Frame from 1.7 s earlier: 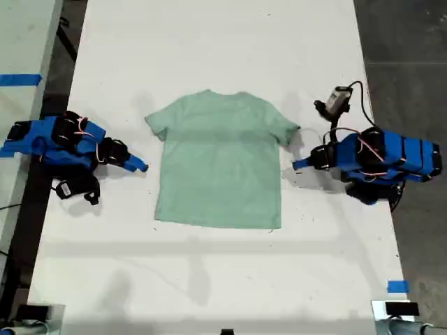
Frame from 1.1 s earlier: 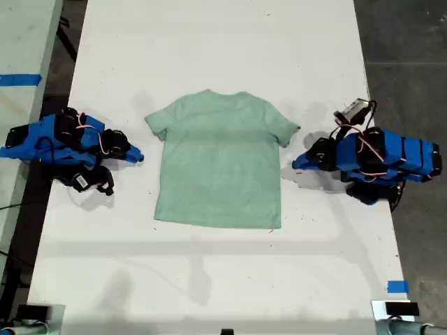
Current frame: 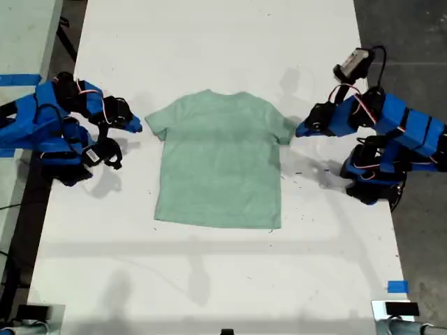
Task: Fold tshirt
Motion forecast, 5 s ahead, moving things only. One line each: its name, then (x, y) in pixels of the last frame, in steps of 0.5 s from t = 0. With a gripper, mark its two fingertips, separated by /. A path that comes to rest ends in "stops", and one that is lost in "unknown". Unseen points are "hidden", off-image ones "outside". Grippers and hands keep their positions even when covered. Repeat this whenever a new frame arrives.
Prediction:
mint green t-shirt: (221, 159) (221, 159) (221, 159) (221, 159) (221, 159) (229, 160) (230, 160) (221, 161) stops
left gripper: (141, 128)/(138, 131) (142, 116)/(139, 117) (142, 103)/(139, 104) (143, 96)/(139, 97) (143, 97)/(140, 98) (142, 98)/(139, 98) (142, 98)/(139, 98) (144, 99)/(140, 100) (144, 99)/(140, 100) (144, 100)/(140, 100) (156, 105)/(148, 105)
right gripper: (295, 134)/(298, 135) (291, 118)/(300, 120) (286, 102)/(303, 105) (282, 103)/(301, 107) (281, 131)/(293, 135) (295, 133)/(298, 134) (287, 117)/(289, 119) (249, 115)/(251, 117) (249, 112)/(261, 115) (249, 109)/(270, 113) (256, 110)/(277, 115)

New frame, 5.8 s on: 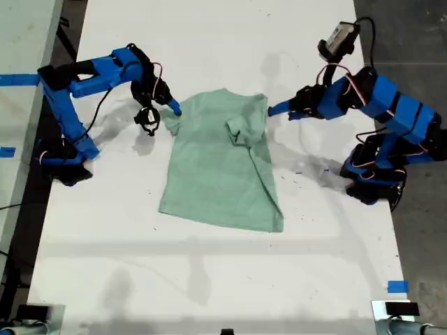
mint green t-shirt: (221, 161) (216, 158) (212, 156) (214, 156) (216, 158) stops
left gripper: (180, 114)/(163, 115) (171, 113)/(162, 114) (167, 108)/(165, 109) (192, 102)/(189, 104) (217, 117)/(209, 118) (219, 126)/(204, 125) (199, 133)/(189, 133) (180, 140)/(174, 140) (168, 145)/(164, 145) stops
right gripper: (268, 112)/(288, 119) (272, 114)/(291, 121) (275, 116)/(293, 122) (276, 116)/(294, 123) (278, 118)/(296, 124) (276, 127)/(294, 132) (269, 148)/(288, 149) (262, 168)/(283, 166) (257, 188)/(277, 183) (262, 196)/(273, 193) (263, 190)/(266, 191)

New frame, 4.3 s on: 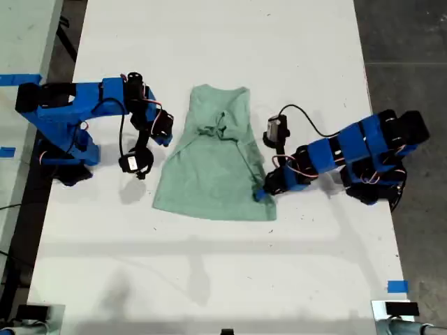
left gripper: (167, 145)/(163, 146) (166, 146)/(163, 147) (167, 146)/(164, 147) (168, 146)/(164, 147) (168, 146)/(164, 147) (169, 145)/(165, 147) (178, 151)/(166, 149) (185, 165)/(163, 159) (179, 171)/(162, 167) (177, 167)/(167, 165) (176, 163)/(173, 163)
right gripper: (256, 198)/(272, 193) (272, 192)/(274, 193) (251, 187)/(253, 188) (228, 183)/(230, 184) (214, 180)/(221, 181) (212, 175)/(233, 175) (216, 172)/(245, 171) (228, 171)/(256, 171) (235, 168)/(262, 169) (238, 167)/(264, 168) (241, 166)/(266, 168)

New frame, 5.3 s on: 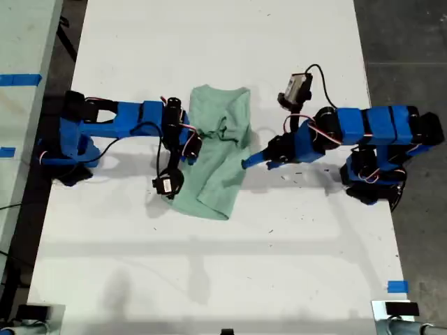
mint green t-shirt: (211, 153) (215, 152) (214, 151) (214, 151) (214, 151) (214, 151) (214, 151) (214, 151) (215, 156) (217, 163) (220, 166)
left gripper: (192, 163)/(189, 164) (210, 172)/(207, 173) (203, 168)/(193, 165) (179, 159)/(160, 153) (168, 174)/(146, 170) (169, 177)/(148, 174) (180, 185)/(163, 184) (192, 192)/(178, 194) (196, 197)/(187, 199) (197, 199)/(192, 201) (198, 193)/(195, 194)
right gripper: (242, 165)/(267, 167) (248, 163)/(272, 166) (250, 164)/(273, 167) (255, 167)/(279, 170) (262, 183)/(287, 185) (257, 190)/(284, 190) (235, 197)/(259, 196) (213, 204)/(234, 202) (213, 208)/(227, 206) (226, 210)/(233, 210) (235, 201)/(238, 202)

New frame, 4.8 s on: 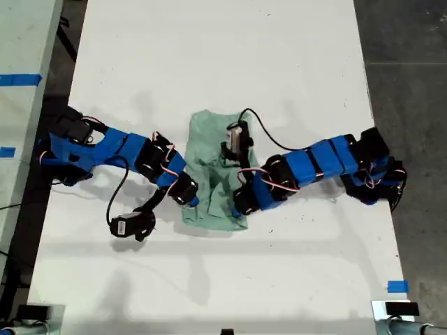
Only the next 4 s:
mint green t-shirt: (219, 171) (221, 158) (221, 138) stops
left gripper: (196, 204)/(193, 206) (199, 175)/(197, 177) (200, 114)/(197, 116) (203, 104)/(189, 101) (187, 106)/(172, 103) (157, 133)/(150, 133) (145, 151)/(143, 153) stops
right gripper: (234, 214)/(237, 215) (237, 181)/(239, 181) (241, 125)/(244, 126) (237, 116)/(256, 115) (265, 111)/(282, 112) (292, 140)/(298, 143) (294, 163)/(297, 165) stops

